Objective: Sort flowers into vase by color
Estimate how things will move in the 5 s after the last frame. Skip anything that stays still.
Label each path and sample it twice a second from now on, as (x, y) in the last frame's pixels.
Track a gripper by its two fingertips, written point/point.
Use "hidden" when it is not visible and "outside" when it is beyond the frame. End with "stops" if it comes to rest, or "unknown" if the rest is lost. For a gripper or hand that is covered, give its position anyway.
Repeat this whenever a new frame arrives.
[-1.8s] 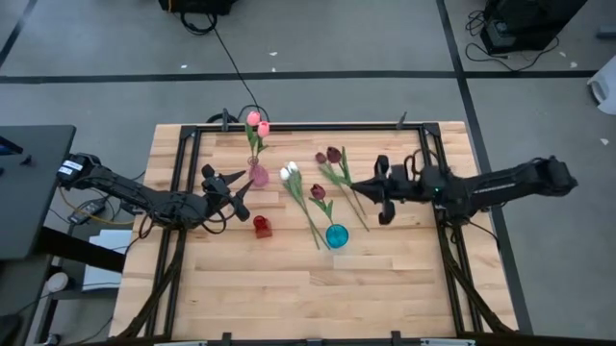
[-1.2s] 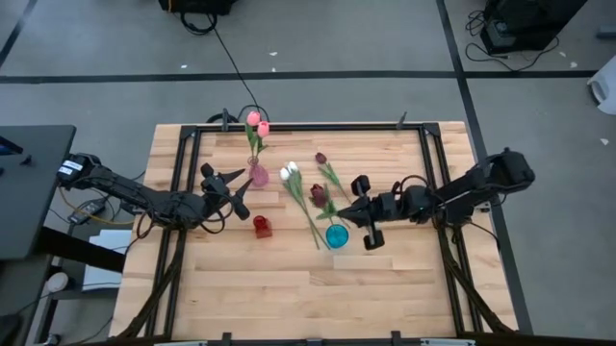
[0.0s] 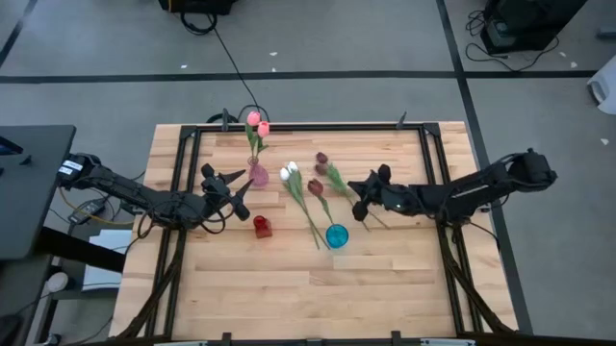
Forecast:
robot's right gripper: (348, 183)/(349, 183) (354, 197)/(358, 192) (352, 199)/(356, 193) (361, 193)/(361, 193) (359, 181)/(359, 181) (363, 206)/(365, 204) (365, 207)/(367, 205) (364, 211)/(364, 211) (353, 203)/(353, 203) (354, 206)/(357, 204) (335, 194)/(337, 191)

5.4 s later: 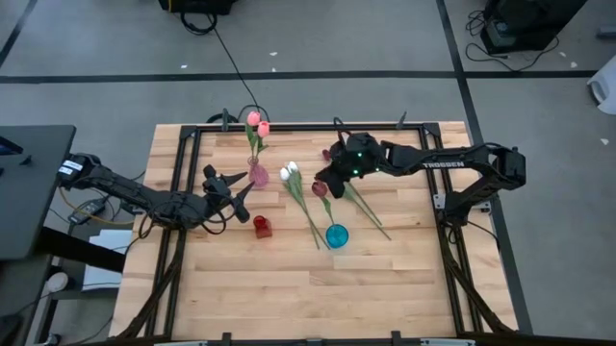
dark red tulip: (348, 184) (348, 184) (348, 184) (348, 184) (348, 184) (348, 184) (349, 184) (350, 183) (353, 182) (359, 181) (364, 181)
robot's right gripper: (315, 179)/(316, 177) (307, 168)/(307, 165) (305, 163)/(306, 160) (307, 168)/(308, 165) (351, 175)/(353, 172) (356, 192)/(359, 187) (348, 189)/(352, 182) (348, 184)/(351, 179) (351, 179)/(351, 179) (341, 172)/(341, 172) (360, 184)/(360, 184)

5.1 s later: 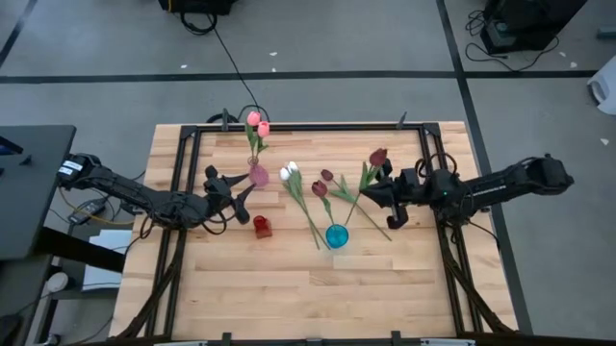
dark red tulip: (353, 202) (353, 202) (353, 202) (353, 202) (353, 202) (353, 200) (352, 203) (350, 209) (349, 216) (333, 218) (339, 212)
dark red tulip: (365, 181) (349, 197) (340, 205) (340, 197) stops
robot's right gripper: (361, 190)/(361, 189) (345, 205)/(345, 205) (339, 214)/(338, 212) (348, 210)/(349, 200) (353, 208)/(356, 200) (353, 205)/(355, 201) (352, 184)/(352, 184) (370, 181)/(370, 180) (354, 215)/(354, 215) (333, 220)/(333, 220) (339, 222)/(339, 219)

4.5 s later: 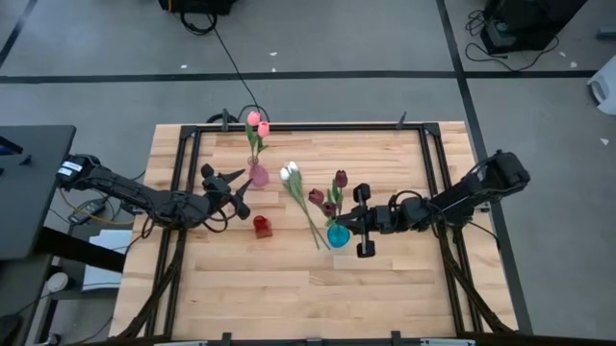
dark red tulip: (333, 218) (339, 212) (337, 207) stops
white tulip: (302, 204) (302, 204) (302, 204) (302, 204) (302, 204) (302, 204) (302, 205) (299, 204) (293, 201) (291, 190) (290, 178)
robot's left gripper: (245, 170)/(252, 179) (245, 170)/(252, 179) (255, 178)/(261, 187) (287, 194)/(293, 204) (299, 193)/(307, 199) (295, 196)/(303, 201) (294, 198)/(302, 201) (291, 199)/(298, 201) (291, 201)/(291, 202) (292, 179)/(292, 179) (297, 171)/(297, 171)
robot's right gripper: (333, 220)/(333, 220) (339, 222)/(339, 219) (349, 222)/(349, 208) (368, 176)/(374, 164) (373, 161)/(379, 149) (381, 155)/(389, 144) (381, 156)/(389, 145) (380, 156)/(388, 146) (380, 156)/(387, 147) stops

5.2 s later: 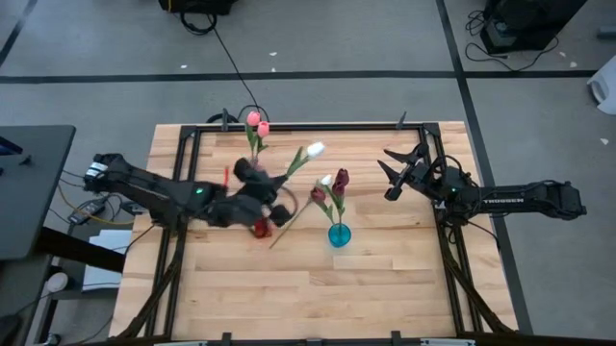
white tulip: (290, 173) (274, 183) (269, 192) (277, 202) (280, 227) (275, 259) (264, 269) (264, 269) (269, 257) (273, 245) (283, 210)
robot's left gripper: (287, 173)/(287, 173) (259, 183)/(259, 183) (264, 197)/(264, 197) (268, 202)/(268, 202) (276, 233)/(276, 233) (278, 256)/(279, 258) (263, 272)/(267, 280) (256, 270)/(260, 276) (261, 269)/(263, 273) (270, 261)/(270, 261) (273, 221)/(273, 221)

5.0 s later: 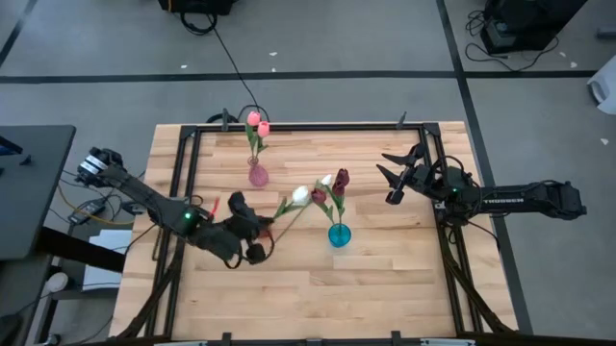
white tulip: (283, 210) (271, 198) (268, 194) (265, 198) (257, 194) (271, 195) (267, 191) stops
red glass vase: (263, 227) (263, 227) (263, 227) (263, 227) (263, 227) (263, 227) (263, 227) (263, 227) (263, 227) (260, 220) (256, 212)
robot's left gripper: (273, 221)/(273, 221) (271, 205)/(271, 205) (267, 201)/(267, 201) (266, 206)/(266, 206) (257, 205)/(258, 208) (258, 213)/(261, 223) (269, 240)/(271, 248) (274, 251)/(276, 255) (269, 243)/(270, 245) (263, 231)/(264, 232) (252, 219)/(254, 220)

